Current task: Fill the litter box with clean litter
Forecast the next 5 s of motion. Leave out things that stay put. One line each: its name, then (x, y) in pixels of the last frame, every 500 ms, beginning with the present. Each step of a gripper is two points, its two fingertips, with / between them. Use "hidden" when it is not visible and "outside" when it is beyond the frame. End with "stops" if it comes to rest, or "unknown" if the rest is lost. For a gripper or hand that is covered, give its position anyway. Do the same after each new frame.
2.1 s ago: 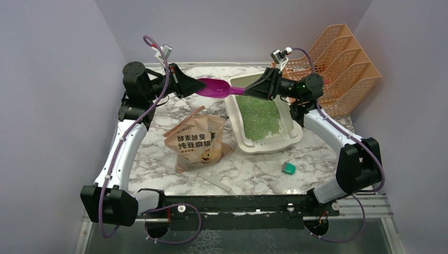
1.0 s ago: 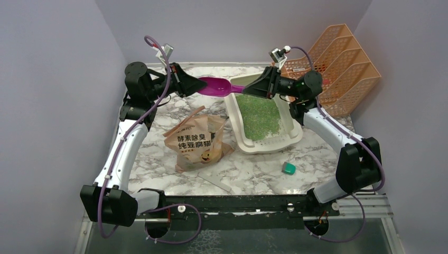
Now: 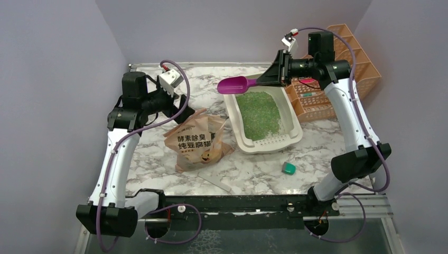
magenta plastic scoop: (237, 85) (230, 103) (224, 118) (225, 100) (227, 97) (225, 96) (222, 97) (220, 97) (219, 97) (222, 98) (232, 101)
robot's left gripper: (180, 96)/(194, 110) (183, 103)/(196, 121) (185, 108)/(197, 125) (183, 87)/(199, 103) (209, 71)/(218, 88) (220, 84)/(222, 90) (220, 91)/(220, 91) (219, 90)/(219, 91) (218, 90)/(218, 91) (211, 77)/(221, 96) (198, 91)/(213, 109)
robot's right gripper: (257, 81)/(259, 83) (249, 95)/(252, 96) (238, 108)/(241, 110) (240, 94)/(243, 94) (246, 91)/(249, 91) (245, 92)/(246, 91) (241, 91)/(243, 90) (240, 89)/(242, 89) (239, 89)/(241, 89) (241, 86)/(242, 87) (248, 91)/(252, 91)

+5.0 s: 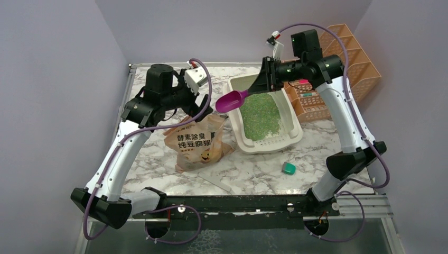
magenta plastic scoop: (232, 101) (224, 114) (222, 121) (215, 132) (215, 132) (213, 135) (212, 135) (220, 127) (224, 126) (219, 132) (213, 139)
robot's left gripper: (198, 92)/(213, 109) (186, 99)/(202, 114) (192, 121)/(200, 128) (198, 129)/(199, 130) (198, 130)/(198, 130) (199, 130)/(199, 130) (198, 130)/(199, 130) (197, 133)/(197, 133) stops
robot's right gripper: (248, 92)/(252, 92) (237, 102)/(240, 103) (230, 111)/(234, 111) (221, 124)/(225, 123) (217, 124)/(221, 123) (217, 128)/(221, 127) (219, 128)/(221, 129) (238, 114)/(239, 116) (244, 114)/(245, 116) (221, 122)/(225, 122) (214, 132)/(218, 130)

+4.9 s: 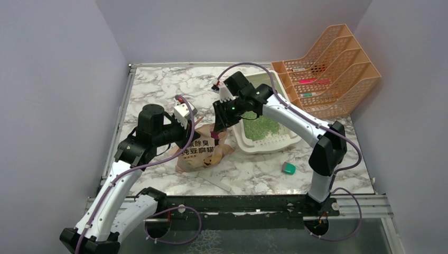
magenta plastic scoop: (214, 139) (210, 138) (221, 130) (221, 131) (225, 129) (228, 126) (237, 117) (260, 94) (270, 93) (270, 92) (272, 100)
robot's right gripper: (215, 132)/(219, 131) (214, 130)/(217, 131) (234, 120)/(234, 123) (234, 122)/(234, 125) (239, 120)/(240, 123) (248, 116)/(248, 120) (258, 109)/(258, 113) (281, 92)/(280, 95) (287, 90)/(288, 94) (281, 89)/(283, 92) (283, 97)/(285, 101)

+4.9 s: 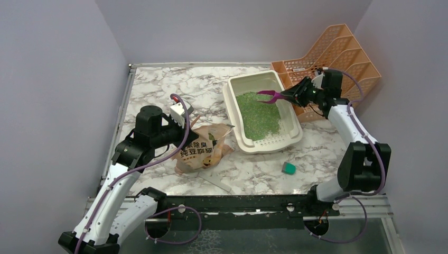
magenta plastic scoop: (270, 97) (279, 112) (280, 100) (266, 86) (268, 110) (282, 94) (251, 98) (223, 129) (220, 133) (216, 137) (214, 141)
robot's right gripper: (282, 94)/(284, 97) (292, 109)/(294, 112) (292, 98)/(295, 101) (279, 82)/(281, 85) (279, 106)/(282, 108) (294, 91)/(298, 92) (270, 92)/(271, 92) (239, 115)/(242, 114) (225, 125)/(229, 124) (219, 128)/(224, 125) (216, 135)/(220, 132)

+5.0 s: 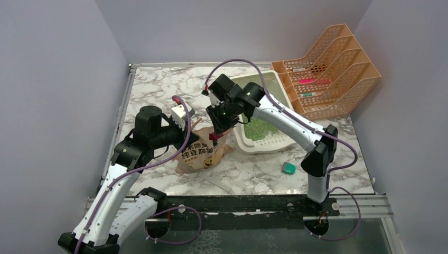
magenta plastic scoop: (214, 141) (213, 142) (213, 144) (212, 145) (209, 145) (208, 143) (210, 145) (209, 142) (213, 135) (218, 131) (223, 128)
robot's right gripper: (216, 135)/(221, 132) (209, 133)/(213, 131) (217, 130)/(222, 128) (208, 137)/(212, 135) (208, 136)/(211, 136) (211, 128)/(214, 128) (206, 139)/(210, 137) (208, 134)/(211, 135) (218, 125)/(220, 127) (228, 118)/(229, 120) (234, 116)/(236, 119)

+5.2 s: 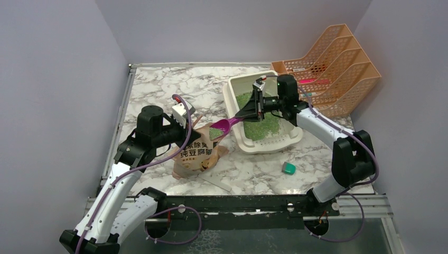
magenta plastic scoop: (224, 128) (225, 128) (226, 128) (227, 126) (232, 121) (238, 116) (252, 107) (268, 98) (274, 98) (276, 102) (278, 109)
robot's right gripper: (235, 116)/(236, 119) (237, 116)/(238, 120) (241, 117)/(241, 120) (244, 113)/(245, 116) (250, 110)/(251, 113) (257, 106)/(257, 109) (274, 98)/(273, 101) (289, 93)/(288, 96) (295, 93)/(294, 97) (295, 98)/(295, 101) (294, 106)/(295, 109)

